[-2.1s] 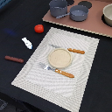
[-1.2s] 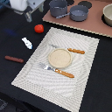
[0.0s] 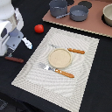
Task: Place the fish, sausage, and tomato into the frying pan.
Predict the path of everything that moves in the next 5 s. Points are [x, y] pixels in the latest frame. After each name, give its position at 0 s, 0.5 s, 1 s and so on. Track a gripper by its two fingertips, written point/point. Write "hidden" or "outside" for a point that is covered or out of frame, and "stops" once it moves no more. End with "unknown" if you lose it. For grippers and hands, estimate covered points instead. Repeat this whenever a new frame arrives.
brown sausage: [14, 59] [14, 59] [14, 59] [14, 59] [14, 59] [19, 55] [27, 47] [39, 32] hidden hidden hidden
robot gripper: [10, 56]/[22, 42] [11, 62]/[20, 48] [12, 66]/[20, 52] [12, 66]/[19, 54] [13, 63]/[16, 56] [17, 57]/[19, 53] [25, 51]/[27, 46] [37, 36]/[39, 31] outside outside outside

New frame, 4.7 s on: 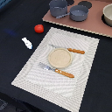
brown sausage: hidden hidden [82, 0] [81, 6] [80, 11] [80, 13] [79, 14] stops
robot gripper: outside outside [83, 3]/[84, 0] [82, 8]/[83, 5] [81, 13]/[82, 8] [81, 10]/[82, 5] [82, 5]/[83, 0] outside [67, 2]/[71, 0] [59, 7]/[64, 0] [51, 15]/[57, 5]

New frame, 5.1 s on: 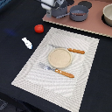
white and blue toy fish: [27, 43] [27, 43] [27, 43] [27, 43] [27, 43] [27, 43] [27, 43] [28, 43] [32, 38] [41, 27] [54, 13]
robot gripper: [49, 17]/[56, 6] [39, 26]/[49, 16] [31, 35]/[42, 25] [23, 40]/[38, 33] [20, 44]/[35, 39] [19, 47]/[34, 42] [22, 47]/[33, 43] [24, 46]/[33, 43] [29, 41]/[36, 38] [38, 30]/[45, 27] [52, 17]/[57, 13]

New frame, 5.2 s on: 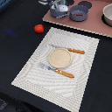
white and blue toy fish: [60, 8] [69, 3] [75, 2] [78, 2] [79, 7] [79, 11] [79, 12] stops
robot gripper: [58, 11]/[63, 7] [67, 7]/[71, 2] [73, 5]/[76, 1] [77, 6]/[79, 2] [77, 9]/[80, 5] [78, 13]/[80, 8] outside outside outside outside outside

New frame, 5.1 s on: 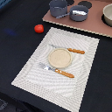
robot gripper: outside [54, 6]/[60, 0] [51, 11]/[58, 1] [44, 19]/[52, 7] [42, 22]/[46, 10] [41, 26]/[43, 13] [40, 28]/[42, 16] [40, 30]/[41, 18] [40, 32]/[40, 20] [40, 33]/[40, 23] [40, 34]/[40, 25]

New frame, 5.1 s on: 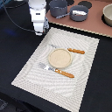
red tomato: [40, 29] [45, 24] [53, 15] [64, 8] [75, 3] [82, 1] [82, 3] [81, 6] [82, 9] [83, 9] [84, 10]
robot gripper: [40, 35]/[40, 26] [45, 30]/[46, 21] [53, 21]/[54, 11] [64, 14]/[65, 6] [75, 7]/[75, 2] [83, 5]/[83, 0] [83, 9]/[83, 1] [83, 11]/[83, 2] [85, 11]/[86, 1] outside outside

